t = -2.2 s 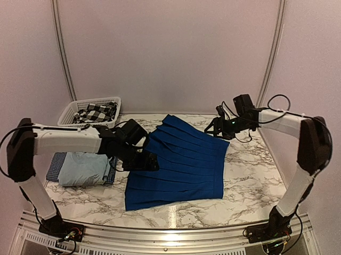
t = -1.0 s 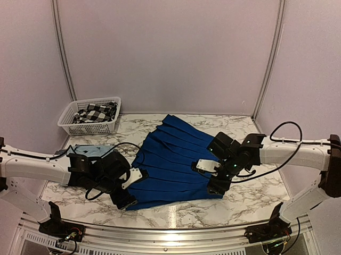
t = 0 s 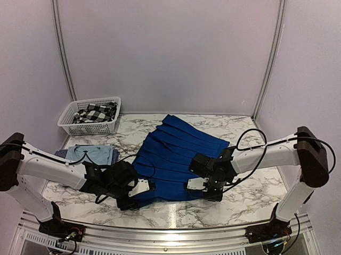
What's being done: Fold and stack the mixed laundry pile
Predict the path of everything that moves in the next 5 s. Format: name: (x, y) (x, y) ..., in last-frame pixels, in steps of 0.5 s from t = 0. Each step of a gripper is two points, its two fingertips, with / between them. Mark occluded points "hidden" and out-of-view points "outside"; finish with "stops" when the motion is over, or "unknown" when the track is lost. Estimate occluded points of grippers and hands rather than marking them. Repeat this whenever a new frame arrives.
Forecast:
blue pleated skirt: (177, 165) (178, 163) (179, 161) (177, 162) (166, 169) (156, 174) (159, 171) (161, 168) (161, 168) (163, 162) (168, 165)
robot's left gripper: (135, 189)/(139, 205) (133, 190)/(133, 190) (143, 145)/(143, 145) (158, 151)/(158, 151) (140, 172)/(140, 172) (142, 138)/(142, 138) (145, 133)/(145, 133) (134, 119)/(148, 128) (132, 146)/(148, 150) (139, 152)/(155, 156) (144, 122)/(161, 128)
robot's right gripper: (209, 197)/(210, 195) (205, 198)/(205, 198) (209, 172)/(209, 172) (213, 173)/(213, 173) (197, 183)/(197, 183) (202, 163)/(202, 163) (204, 160)/(205, 159) (202, 153)/(209, 149) (200, 163)/(206, 161) (203, 170)/(204, 170) (190, 180)/(196, 182)

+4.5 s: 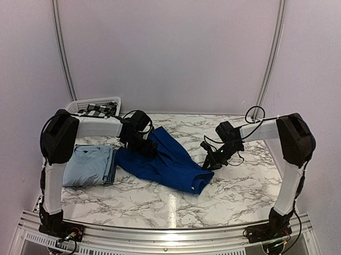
robot's left gripper: (139, 150)/(155, 154) (143, 121)/(160, 126) (143, 166)/(158, 180) (145, 193)/(154, 205) (159, 197)/(163, 202) (160, 198)/(166, 208) (156, 192)/(162, 207) (163, 198)/(167, 211) (159, 192)/(165, 209) (155, 182)/(164, 205) (161, 181)/(170, 198)
robot's right gripper: (203, 172)/(204, 172) (191, 177)/(197, 180) (181, 166)/(185, 167) (190, 184)/(196, 185) (190, 190)/(195, 194) (191, 191)/(194, 193) (190, 190)/(197, 193) (185, 186)/(194, 192) (185, 191)/(185, 191) (181, 181)/(181, 182) (180, 180)/(181, 180)

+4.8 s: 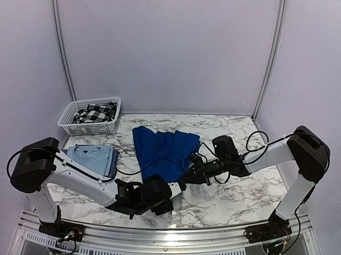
blue pleated skirt: (165, 159) (167, 164) (169, 169) (171, 175) (170, 180) (169, 184) (169, 183) (169, 182) (168, 182) (168, 181) (167, 177)
robot's left gripper: (161, 180)/(171, 201) (164, 187)/(164, 188) (163, 196)/(163, 197) (164, 190)/(164, 191) (163, 193)/(163, 194) (164, 176)/(165, 178) (163, 145)/(168, 160) (138, 125)/(154, 139) (145, 155)/(158, 161) (147, 165)/(151, 166) (126, 128)/(146, 128)
robot's right gripper: (180, 180)/(180, 180) (183, 181)/(186, 186) (182, 143)/(185, 145) (159, 194)/(162, 194) (156, 186)/(160, 186) (169, 173)/(174, 174) (169, 169)/(175, 171) (195, 142)/(200, 146) (179, 158)/(185, 160) (178, 166)/(180, 166) (194, 125)/(208, 127)

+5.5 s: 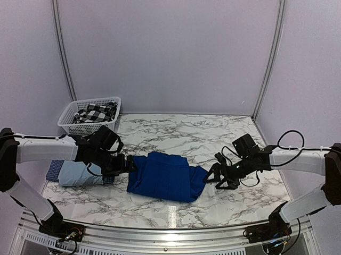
blue pleated skirt: (167, 177) (168, 176) (170, 173) (162, 166) (127, 153) (89, 150) (83, 162) stops
robot's left gripper: (119, 174)/(137, 170) (135, 180)/(149, 172) (149, 175)/(161, 168) (152, 168)/(153, 168) (110, 141)/(112, 141) (71, 151)/(74, 150) (56, 163)/(69, 158) (43, 130)/(60, 119) (65, 101)/(80, 91) (86, 124)/(99, 117) (93, 116)/(93, 116)
robot's right gripper: (204, 180)/(216, 186) (191, 181)/(201, 189) (186, 177)/(192, 183) (180, 176)/(181, 176) (136, 148)/(136, 148) (102, 160)/(103, 161) (96, 161)/(106, 167) (136, 121)/(149, 128) (200, 100)/(211, 108) (211, 109)/(223, 118) (207, 113)/(217, 122)

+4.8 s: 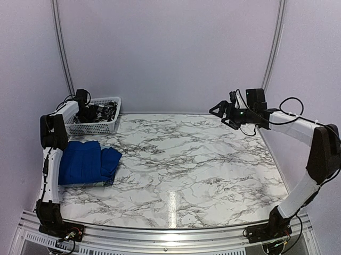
black and white checkered shirt: (95, 116) (95, 109) (108, 75) (176, 77) (186, 126) (189, 159) (189, 159) (189, 158) (184, 145) (186, 123) (186, 94)
robot's left gripper: (89, 121)/(96, 117) (91, 98)/(91, 98) (106, 50)/(106, 50) (166, 36)/(166, 36) (171, 38)/(174, 32) (128, 113)/(147, 111) (151, 151)/(168, 155) (156, 151)/(156, 151) (133, 101)/(133, 101) (125, 55)/(125, 55) (112, 20)/(112, 20)
robot's right gripper: (210, 111)/(221, 121) (208, 114)/(216, 121) (212, 119)/(220, 126) (215, 123)/(222, 130) (218, 126)/(226, 132) (222, 145)/(233, 149) (194, 149)/(208, 146) (198, 160)/(206, 155) (233, 131)/(233, 131) (245, 105)/(245, 105) (258, 51)/(258, 51)

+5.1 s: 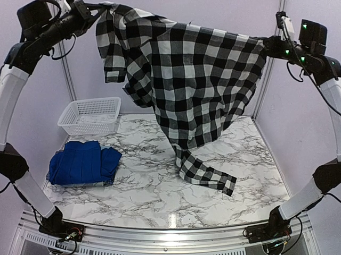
black and white checkered shirt: (184, 81) (189, 104) (190, 133) (177, 168) (178, 168) (178, 169) (177, 169) (178, 169) (181, 167) (185, 165) (185, 165)
robot's left gripper: (105, 7)/(105, 7) outside (120, 19)/(120, 19) (111, 109)/(128, 104) (130, 127)/(147, 127) (133, 149)/(146, 151) (122, 142)/(135, 143) (127, 135)/(140, 136) (124, 134)/(137, 134) (124, 132)/(134, 133) (132, 156)/(135, 157)
robot's right gripper: (264, 42)/(264, 42) (309, 11)/(309, 11) (250, 76)/(251, 76) (231, 105)/(247, 105) (217, 135)/(226, 137) (219, 155)/(227, 157) (220, 129)/(227, 131) (212, 132)/(216, 133) (220, 127)/(223, 128) (225, 122)/(232, 125) (219, 155)/(226, 157)

